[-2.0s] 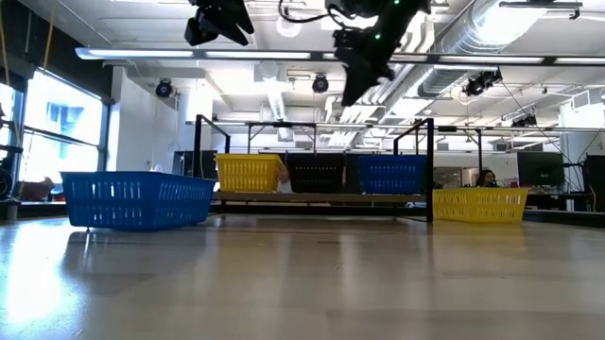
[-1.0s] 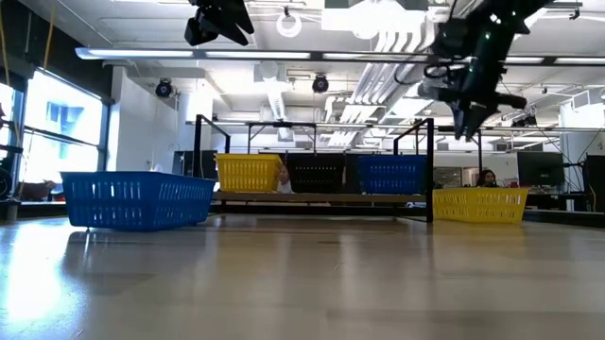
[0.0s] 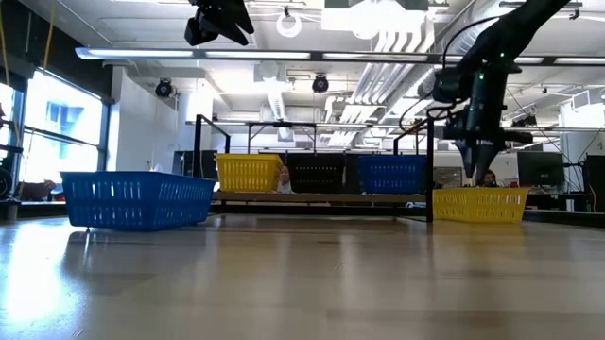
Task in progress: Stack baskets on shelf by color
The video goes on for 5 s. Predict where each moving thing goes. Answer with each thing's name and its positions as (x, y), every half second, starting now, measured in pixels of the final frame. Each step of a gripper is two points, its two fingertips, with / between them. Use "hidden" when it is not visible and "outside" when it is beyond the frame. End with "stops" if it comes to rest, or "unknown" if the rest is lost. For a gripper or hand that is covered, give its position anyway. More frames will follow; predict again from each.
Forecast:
yellow plastic basket: (480, 205) (480, 205) (480, 205) (480, 205) (479, 204) (469, 176) (448, 124) (410, 70) (374, 59) (329, 71) (305, 72)
robot's left gripper: (246, 44)/(251, 35) (246, 44)/(251, 35) (246, 44)/(251, 35) (246, 44)/(251, 35) (246, 44)/(251, 35) (247, 44)/(251, 35) (247, 44)/(251, 35) (247, 43)/(250, 36) (264, 35)/(264, 33) (284, 45)/(283, 47) (290, 50)/(289, 54)
robot's right gripper: (466, 177)/(474, 178) (469, 184)/(477, 184) (477, 192)/(485, 191) (480, 196)/(488, 195) (486, 199)/(487, 199) (478, 164)/(478, 164) (463, 113)/(463, 113) (427, 55)/(427, 56) (395, 47)/(395, 47) (354, 62)/(354, 62) (331, 64)/(331, 64)

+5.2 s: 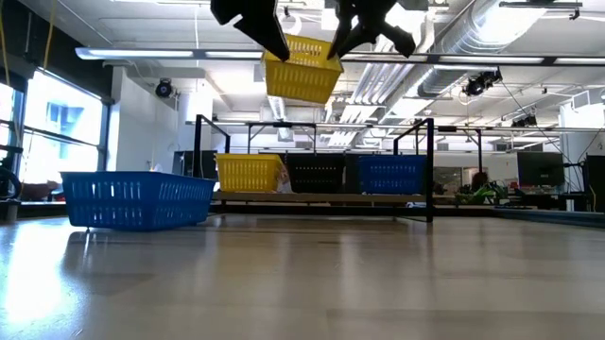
yellow plastic basket: (302, 69) (306, 57) (304, 63) (302, 69) (289, 89) (270, 119) (259, 137) (253, 148) (249, 159) (248, 169) (248, 171)
robot's left gripper: (287, 56)/(287, 59) (284, 61)/(283, 65) (283, 62)/(283, 62) (279, 58)/(279, 58) (260, 45)/(260, 45) (246, 101)/(246, 101) (231, 124)/(231, 124) (231, 132)/(230, 133) (236, 122)/(235, 126) (206, 111)/(201, 108) (148, 123)/(147, 118)
robot's right gripper: (330, 59)/(330, 59) (335, 41)/(335, 41) (334, 41)/(334, 41) (332, 45)/(339, 50) (347, 32)/(360, 40) (367, 17)/(379, 23) (367, 22)/(379, 28) (367, 25)/(378, 31) (365, 25)/(376, 31) (363, 24)/(374, 31) (358, 22)/(369, 30)

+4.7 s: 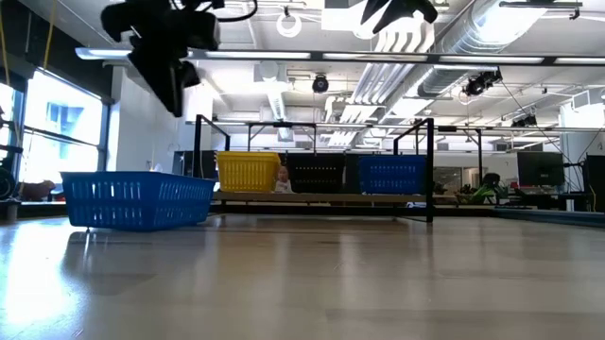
blue plastic basket: (138, 200) (138, 200) (137, 200) (132, 200) (128, 200) (128, 196) (202, 115) (240, 77) (255, 75) (271, 74) (285, 78)
robot's left gripper: (180, 116)/(174, 111) (126, 135)/(127, 130) (103, 162)/(110, 161) (113, 181)/(122, 181) (111, 197)/(116, 199) (120, 188)/(120, 188) (183, 128)/(183, 128) (216, 97)/(216, 97) (218, 103)/(218, 103) (244, 92)/(244, 92) (248, 94)/(249, 94)
robot's right gripper: (361, 23)/(372, 31) (356, 20)/(366, 29) (362, 25)/(372, 35) (363, 21)/(373, 31) (362, 15)/(372, 26) outside/(369, 12) outside outside (272, 12)/(269, 23) (276, 35)/(275, 46) (294, 66)/(295, 69)

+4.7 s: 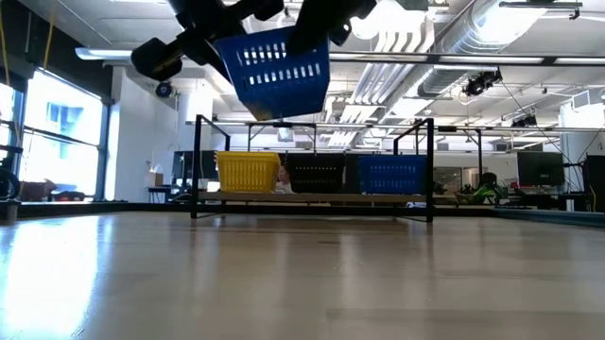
blue plastic basket: (277, 73) (291, 82) (305, 92) (323, 94) (352, 69) (376, 63) (378, 122) (382, 147) (382, 160) (382, 166) (382, 172)
robot's left gripper: (245, 93)/(245, 93) (246, 97)/(250, 94) (243, 107)/(258, 96) (245, 90)/(255, 80) (248, 69)/(256, 56) (257, 62)/(265, 49) (260, 59)/(268, 45) (260, 59)/(268, 45) (260, 59)/(268, 45) (261, 58)/(268, 44) (254, 15)/outside
robot's right gripper: (289, 53)/(288, 63) (295, 68)/(295, 69) (296, 70)/(296, 70) (327, 71)/(327, 71) (361, 28)/(361, 28) (380, 51)/(380, 51) (383, 118)/(383, 118) (389, 142)/(389, 142) (386, 150)/(386, 150) (386, 143)/(385, 142) (388, 118)/(389, 118)

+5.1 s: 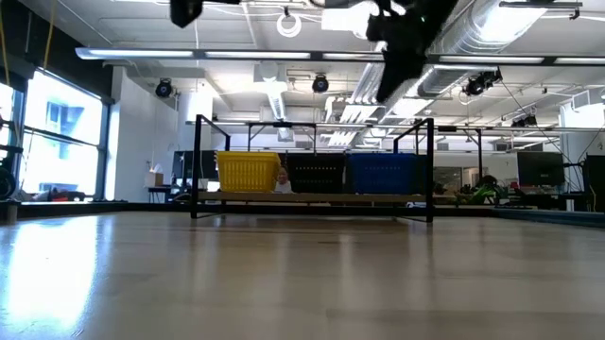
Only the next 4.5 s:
robot's left gripper: (243, 4)/outside outside (142, 39)/(128, 22) (141, 77)/(129, 63) stops
robot's right gripper: (379, 103)/(381, 105) (327, 18)/(330, 26) outside outside (469, 51)/(467, 59) (475, 89)/(473, 97) (471, 104)/(470, 112) stops

